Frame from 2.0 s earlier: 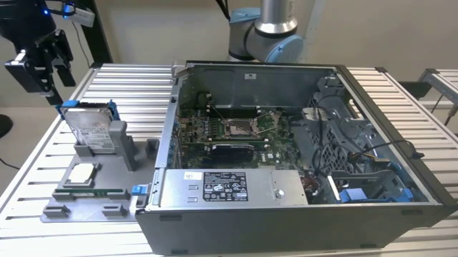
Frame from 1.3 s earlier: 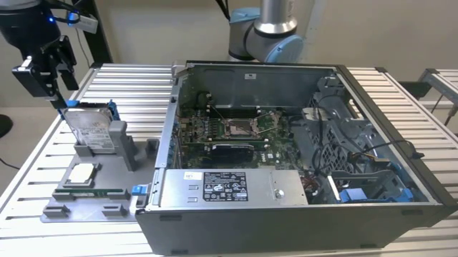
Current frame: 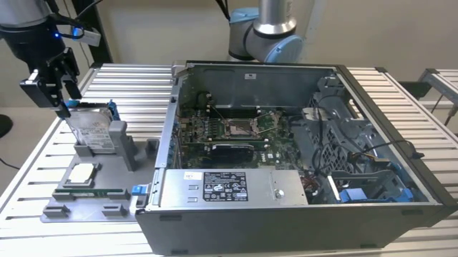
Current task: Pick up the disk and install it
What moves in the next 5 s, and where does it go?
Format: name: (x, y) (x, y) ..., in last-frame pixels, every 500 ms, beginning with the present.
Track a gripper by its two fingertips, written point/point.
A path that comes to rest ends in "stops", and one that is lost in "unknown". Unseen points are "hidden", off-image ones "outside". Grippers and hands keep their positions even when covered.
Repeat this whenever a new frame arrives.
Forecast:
black two-finger gripper: (65, 117)/(77, 99) (67, 120)/(78, 103) (68, 123)/(80, 106) (70, 126)/(81, 109) (71, 127)/(82, 111) (72, 129)/(82, 113) (73, 130)/(83, 115) (75, 129)/(81, 118) stops

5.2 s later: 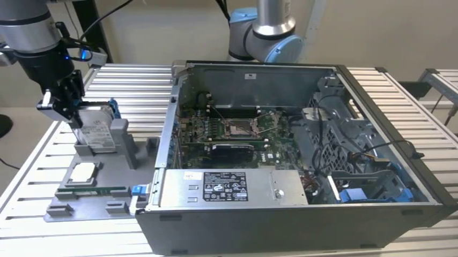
hard disk in blue caddy: (94, 126) (94, 126) (94, 126) (94, 125) (93, 123) (92, 120) (91, 117) (89, 114) (87, 110) (85, 103) (83, 97)
black two-finger gripper: (77, 128)/(79, 121) (77, 128)/(79, 121) (77, 128)/(79, 121) (76, 126)/(79, 119) (75, 124)/(78, 117) (73, 121)/(76, 114) (71, 118)/(74, 111) (69, 115)/(72, 108) (67, 111)/(70, 104) (63, 103)/(66, 96) (59, 96)/(62, 89)

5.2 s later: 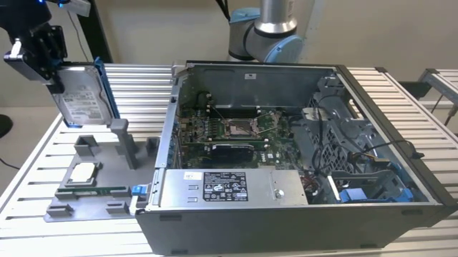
hard disk in blue caddy: (82, 94) (79, 85) (75, 75) (71, 64) (67, 52) (62, 41) (59, 35) (60, 35) (65, 35) (73, 36) (82, 36)
black two-finger gripper: (57, 93)/(61, 86) (52, 83)/(55, 76) (46, 72)/(50, 65) (39, 60)/(44, 53) (32, 47)/(37, 41) (25, 35)/(30, 29) (22, 28)/(27, 21) (23, 28)/(28, 21) (29, 28)/(34, 21) (38, 28)/(43, 21) (48, 28)/(52, 21)

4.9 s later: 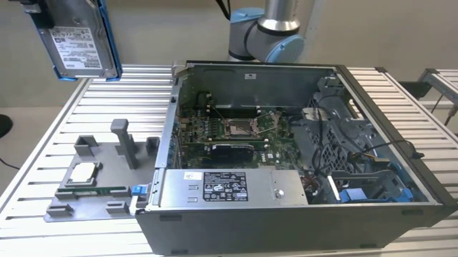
hard disk in blue caddy: (80, 36) (90, 36) (99, 36) (110, 37) (120, 37) (130, 37) (141, 37) (152, 37) (161, 37) (172, 37) (184, 37)
black two-finger gripper: (46, 28)/(50, 21) (56, 28)/(60, 22) (67, 29)/(71, 22) (79, 29)/(83, 22) (92, 29)/(95, 23) (104, 29)/(107, 23) (116, 30)/(119, 23) (127, 30)/(130, 24) (138, 30)/(140, 24) (149, 30)/(151, 24) (162, 31)/(163, 24)

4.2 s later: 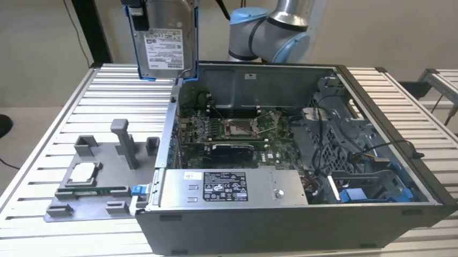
hard disk in blue caddy: (165, 37) (177, 37) (188, 37) (200, 38) (212, 38) (223, 38) (233, 38) (244, 38) (255, 38) (265, 39) (274, 39)
black two-finger gripper: (142, 30)/(144, 24) (154, 30)/(156, 24) (167, 31)/(168, 24) (179, 31)/(180, 25) (192, 31)/(193, 25) (204, 32)/(204, 25) (215, 32)/(215, 26) (226, 32)/(226, 26) (238, 33)/(238, 26) (249, 33)/(249, 27) (259, 33)/(259, 27)

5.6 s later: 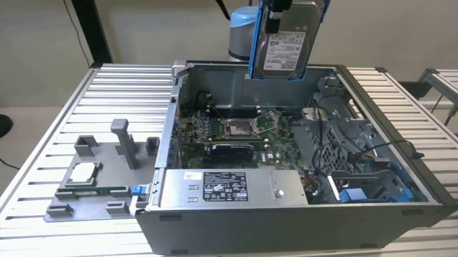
hard disk in blue caddy: (286, 39) (295, 39) (304, 39) (312, 39) (317, 39) (323, 40) (328, 40) (333, 40) (338, 42) (343, 44) (347, 47)
black two-finger gripper: (271, 34)/(270, 27) (281, 34)/(279, 27) (290, 34)/(289, 27) (299, 34)/(298, 28) (305, 34)/(303, 28) (311, 35)/(309, 28) (317, 35)/(315, 28) (323, 35)/(320, 28) (328, 37)/(325, 30) (332, 39)/(330, 33) (336, 42)/(334, 35)

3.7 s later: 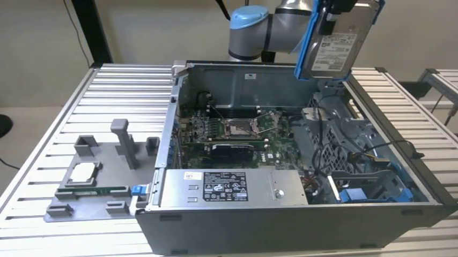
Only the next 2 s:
hard disk in blue caddy: (336, 40) (340, 43) (345, 45) (349, 48) (354, 50)
black two-finger gripper: (325, 35)/(323, 29) (329, 38)/(327, 31) (334, 40)/(331, 34) (338, 43)/(335, 36) (342, 46)/(340, 39)

